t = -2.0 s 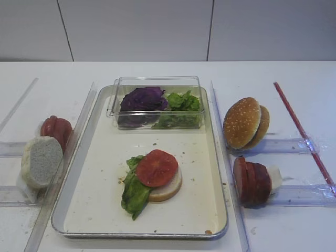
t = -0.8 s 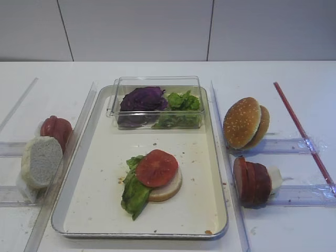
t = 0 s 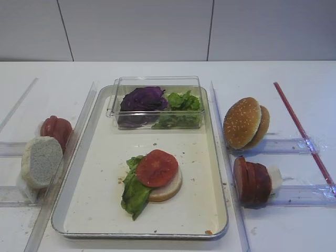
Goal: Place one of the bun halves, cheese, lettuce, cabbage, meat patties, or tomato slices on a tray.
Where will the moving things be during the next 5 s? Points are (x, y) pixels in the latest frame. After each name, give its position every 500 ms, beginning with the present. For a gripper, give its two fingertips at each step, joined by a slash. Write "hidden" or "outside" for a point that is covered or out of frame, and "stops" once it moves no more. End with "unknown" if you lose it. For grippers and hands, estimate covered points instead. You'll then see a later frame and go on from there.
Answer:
robot's right gripper: outside outside outside outside (319, 174)/outside (293, 145)/(320, 146) (251, 153)/(279, 153) (233, 152)/(254, 153) (232, 156)/(252, 156) (231, 166)/(251, 166) (236, 168)/(248, 168)

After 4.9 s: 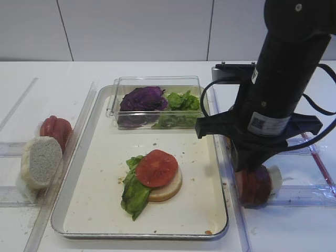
round pink meat slice: (240, 179) (242, 180) (242, 180) (242, 180) (241, 180) (241, 180) (235, 173) (229, 165) (224, 159) (215, 155) (200, 154)
robot's right gripper: (235, 168)/(249, 167) (241, 170)/(247, 170) (240, 171)/(245, 170) (241, 173)/(246, 173) (243, 169)/(248, 168) (238, 170)/(243, 169) (239, 161)/(244, 160) (232, 156)/(236, 155) (224, 147)/(229, 146) (216, 147)/(221, 146) (207, 136)/(211, 136)

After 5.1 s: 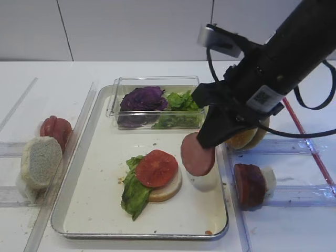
round pink meat slice: (198, 154) (170, 166) (160, 168) (163, 152) (159, 147) (152, 142) (153, 154) (153, 156) (152, 162) (152, 167) (154, 168)
robot's right gripper: (203, 140)/(207, 140) (176, 153)/(179, 153) (167, 150)/(170, 152) (171, 137)/(174, 139) (170, 137)/(173, 139) (162, 127)/(164, 130) (163, 140)/(166, 143) (163, 140)/(166, 143) (162, 148)/(164, 151) (163, 153)/(165, 155) (156, 145)/(171, 162)

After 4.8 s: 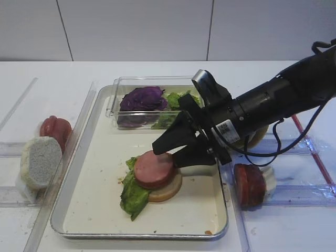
robot's right gripper: (158, 148)/(169, 160) (156, 145)/(171, 162) (162, 140)/(179, 154) (172, 111)/(191, 121) (196, 85)/(217, 91) (236, 81)/(260, 80) (267, 79)/(293, 74) (313, 62)/outside outside outside outside

